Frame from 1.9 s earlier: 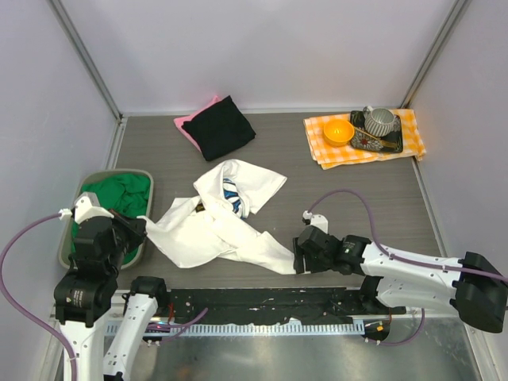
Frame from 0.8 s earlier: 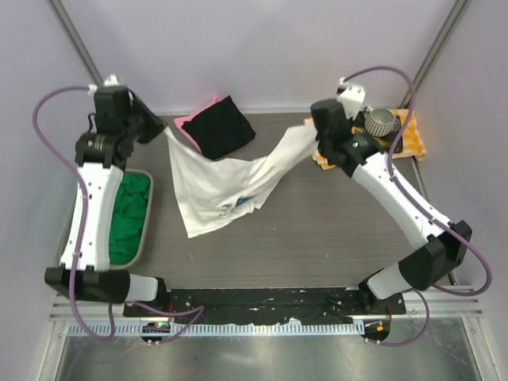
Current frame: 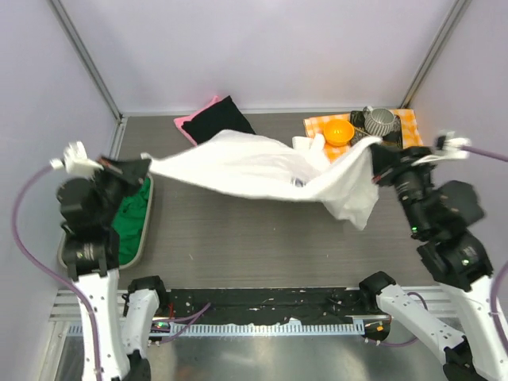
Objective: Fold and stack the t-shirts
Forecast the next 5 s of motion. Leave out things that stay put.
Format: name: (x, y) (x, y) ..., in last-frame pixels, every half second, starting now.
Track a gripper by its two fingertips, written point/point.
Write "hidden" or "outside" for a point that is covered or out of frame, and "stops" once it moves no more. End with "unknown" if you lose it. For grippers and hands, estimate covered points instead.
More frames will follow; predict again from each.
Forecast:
white t-shirt with flower print: (268, 171) (258, 206) (256, 221) stops
robot's left gripper: (148, 159)/(148, 159) (161, 212)/(161, 212) (159, 218)/(176, 203) (171, 168)/(184, 149) (187, 168)/(198, 154) (185, 172)/(194, 162) (184, 175)/(193, 166) (184, 175)/(193, 166) (184, 175)/(192, 166) (186, 175)/(194, 167) (188, 176)/(197, 167)
robot's right gripper: (370, 142)/(370, 142) (344, 206)/(344, 206) (320, 222)/(340, 210) (304, 166)/(333, 167) (307, 145)/(331, 150) (293, 132)/(313, 136) (288, 142)/(301, 145) (291, 147)/(294, 147) (278, 145)/(278, 145) (249, 149)/(273, 143) (267, 141)/(290, 140)

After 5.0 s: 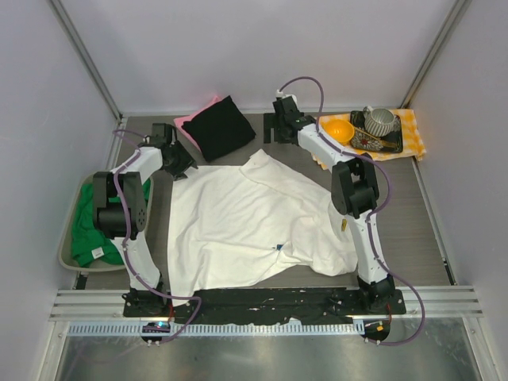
white t-shirt with flower print: (256, 222) (256, 222) (256, 222) (256, 222) (256, 222) (256, 223) (259, 220) (266, 211) (274, 203) (281, 212) (280, 223)
robot's left gripper: (188, 176)/(197, 167) (184, 178)/(193, 170) (184, 177)/(192, 170) (180, 177)/(190, 169) (173, 173)/(186, 164) (179, 172)/(183, 170) (180, 166)/(180, 166) (153, 140)/(153, 140) (121, 144)/(121, 144) (77, 167)/(77, 167) (147, 135)/(147, 135)
robot's right gripper: (268, 140)/(291, 138) (258, 152)/(278, 151) (256, 155)/(273, 154) (262, 160)/(262, 160) (263, 162)/(263, 162) (263, 162)/(263, 162) (297, 151)/(297, 151) (356, 113)/(356, 113) (408, 108)/(408, 108) (460, 102)/(460, 102) (403, 79)/(403, 79)

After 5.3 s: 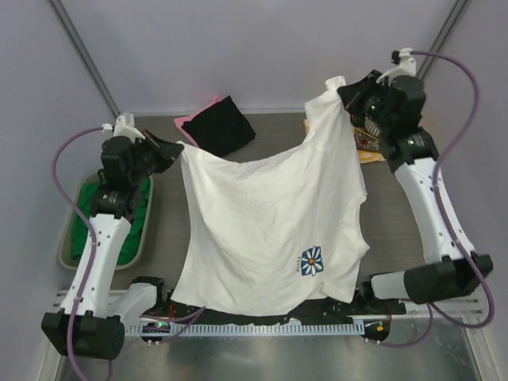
white t-shirt with flower print: (275, 221) (266, 200) (254, 182) (248, 176) (248, 179) (248, 179) (248, 179) (250, 180) stops
robot's left gripper: (181, 145)/(181, 145) (178, 131)/(178, 131) (165, 109)/(165, 109) (152, 123)/(169, 106) (179, 159)/(203, 145) (192, 215)/(217, 204) (197, 213)/(221, 203) (198, 219)/(222, 210) (198, 221)/(222, 212) (178, 238)/(201, 224) (166, 246)/(182, 226)
robot's right gripper: (343, 90)/(343, 90) (318, 101)/(318, 101) (301, 79)/(301, 79) (286, 97)/(310, 99) (302, 160)/(331, 162) (307, 222)/(335, 225) (308, 229)/(335, 231) (322, 228)/(348, 233) (341, 237)/(365, 242) (316, 214)/(345, 221) (307, 223)/(335, 225)

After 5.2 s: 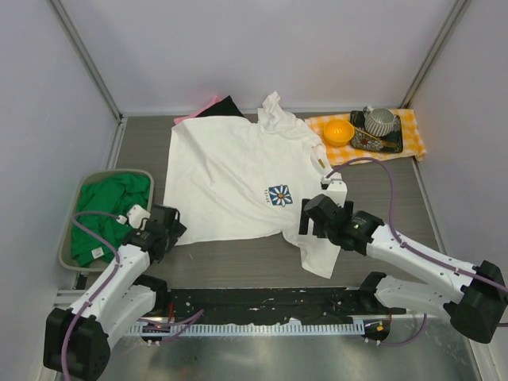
robot's left gripper: (163, 250)/(179, 230) (158, 253)/(170, 236) (159, 243)/(168, 232) (169, 233)/(169, 233) (171, 232)/(171, 232) (175, 225)/(175, 225) (177, 223)/(177, 223) (179, 222)/(179, 222) (179, 223)/(179, 223) (175, 220)/(175, 220) (166, 208)/(166, 208)
robot's right gripper: (305, 225)/(333, 226) (305, 225)/(333, 225) (305, 226)/(333, 227) (304, 228)/(331, 228) (306, 237)/(333, 238) (316, 254)/(342, 259) (315, 263)/(340, 266) (318, 269)/(335, 273) (320, 270)/(324, 271) (325, 264)/(325, 264) (330, 219)/(330, 219)

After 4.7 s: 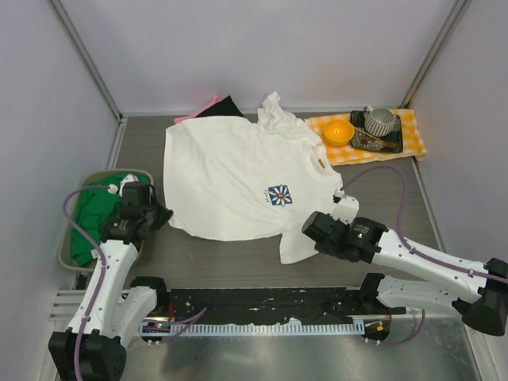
white t-shirt with flower print: (252, 179) (252, 174) (251, 168) (250, 163) (249, 160) stops
robot's left gripper: (171, 213)/(171, 213) (165, 206)/(165, 206) (163, 204)/(163, 204) (161, 194)/(161, 194) (161, 186)/(161, 186) (157, 196)/(169, 180) (151, 181)/(164, 158) (190, 193)/(210, 177) (196, 194)/(215, 179) (197, 201)/(217, 186) (197, 208)/(218, 194)
robot's right gripper: (322, 244)/(322, 244) (333, 206)/(333, 206) (317, 182)/(317, 182) (321, 158)/(321, 158) (313, 144)/(313, 144) (302, 129)/(302, 129) (292, 134)/(315, 142) (288, 163)/(313, 167) (286, 176)/(310, 180) (284, 181)/(307, 185) (284, 182)/(307, 186)

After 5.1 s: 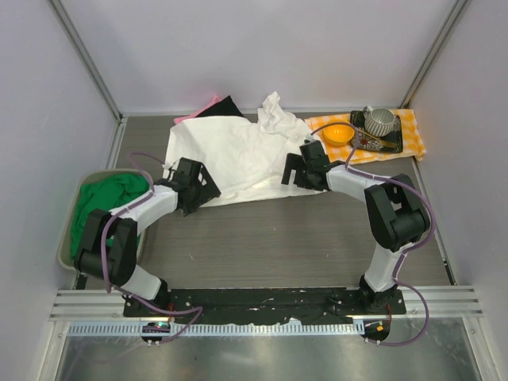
white t-shirt with flower print: (248, 159) (248, 159) (248, 159) (248, 159) (248, 159) (248, 159) (248, 159) (247, 163) (254, 188) (260, 203) (260, 203)
robot's left gripper: (197, 209)/(218, 195) (197, 202)/(218, 189) (188, 183)/(208, 170) (172, 171)/(193, 155) (186, 200)/(206, 185) (191, 197)/(210, 182) (191, 196)/(210, 181) (187, 210)/(207, 196) (186, 240)/(207, 225) (187, 249)/(209, 234) (198, 219)/(222, 207)
robot's right gripper: (284, 182)/(307, 186) (284, 183)/(307, 187) (284, 183)/(307, 187) (284, 183)/(307, 187) (283, 183)/(306, 187) (284, 183)/(307, 187) (284, 183)/(307, 187) (287, 186)/(310, 191) (290, 225)/(315, 229) (301, 245)/(327, 251) (302, 221)/(319, 225)

